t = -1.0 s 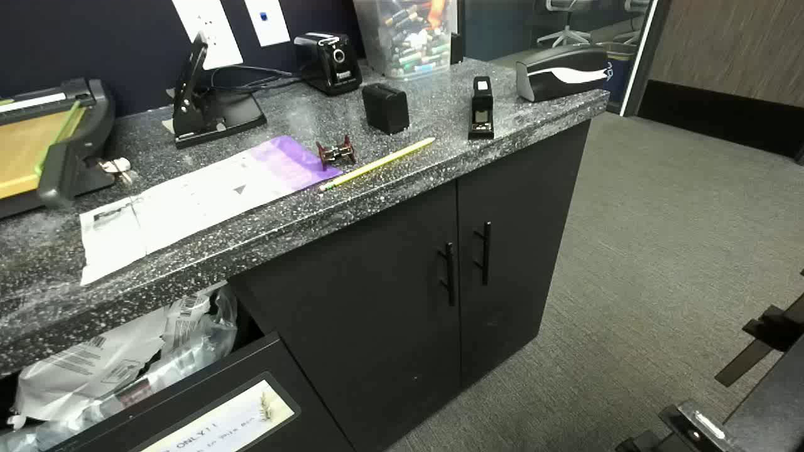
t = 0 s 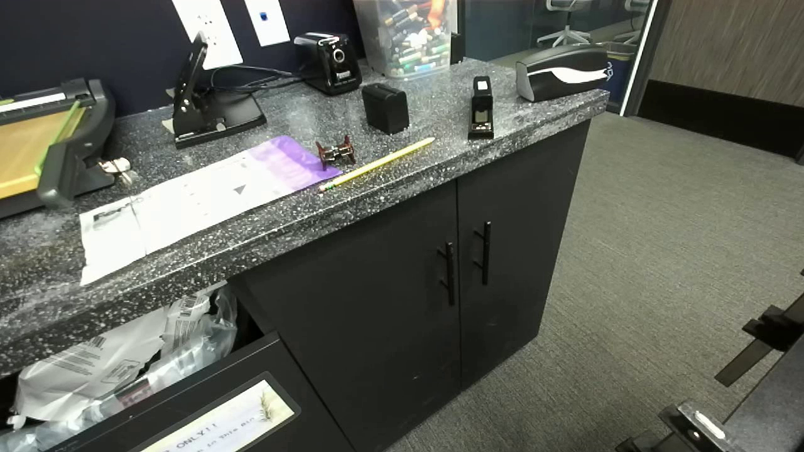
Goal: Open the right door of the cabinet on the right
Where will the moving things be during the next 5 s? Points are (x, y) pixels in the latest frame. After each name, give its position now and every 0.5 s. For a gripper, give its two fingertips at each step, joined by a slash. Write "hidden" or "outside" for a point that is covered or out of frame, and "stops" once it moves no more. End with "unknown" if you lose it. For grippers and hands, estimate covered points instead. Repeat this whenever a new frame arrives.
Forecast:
black cabinet door: (515, 252) (515, 252) (515, 252) (515, 252) (515, 252) (515, 252) (515, 252) (516, 253) (525, 259) (542, 268) (544, 269)
gripper: outside (695, 111)/(649, 146) (577, 208)/(542, 238) (533, 258)/(503, 289) (514, 257)/(487, 290) (494, 240)/(467, 272) (488, 248)/(477, 262) (487, 251)/(482, 258) (510, 265)/(505, 271) (559, 282)/(553, 288) (572, 291)/(566, 297)

